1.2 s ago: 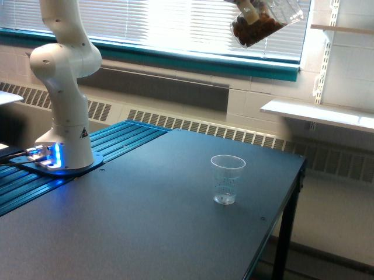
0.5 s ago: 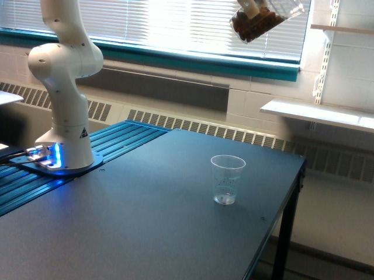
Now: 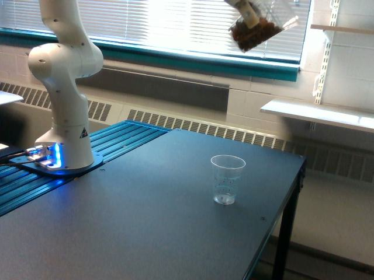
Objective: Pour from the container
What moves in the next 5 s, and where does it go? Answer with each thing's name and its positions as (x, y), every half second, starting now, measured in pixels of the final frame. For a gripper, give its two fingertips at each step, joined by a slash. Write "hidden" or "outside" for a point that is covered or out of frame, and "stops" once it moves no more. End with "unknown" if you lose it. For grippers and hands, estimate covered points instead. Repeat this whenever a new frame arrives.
clear plastic cup: (263, 20) (243, 44) (225, 74) (212, 99) (211, 108) (210, 117) (206, 121) (202, 125) (202, 128) (204, 129) (205, 129)
brown nuts: (253, 34) (234, 58) (216, 87) (204, 108) (202, 117) (201, 125) (198, 129) (194, 134) (195, 135) (198, 136) (200, 137)
gripper: (258, 28)/(259, 29) (238, 53)/(239, 54) (219, 85)/(220, 85) (209, 105)/(209, 105) (209, 113)/(209, 113) (207, 121)/(207, 121) (205, 124)/(205, 124) (200, 129)/(200, 129) (199, 131)/(198, 131) (202, 131)/(202, 132) (202, 132)/(201, 132)

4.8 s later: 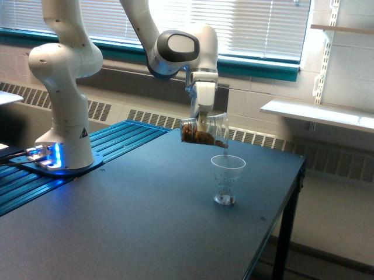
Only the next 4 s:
clear plastic cup: (205, 130) (206, 128) (207, 128) (208, 129) (206, 131) (206, 132) (209, 132) (213, 131) (216, 130)
brown nuts: (199, 137) (202, 137) (208, 148) (216, 167) (221, 180) (225, 188) (227, 191) stops
gripper: (202, 132)/(202, 133) (202, 131)/(202, 131) (205, 129)/(204, 129) (205, 129)/(204, 130) (203, 131)/(202, 131) (201, 133)/(201, 133) (205, 132)/(204, 132) (210, 130)/(209, 131) (213, 129)/(211, 130)

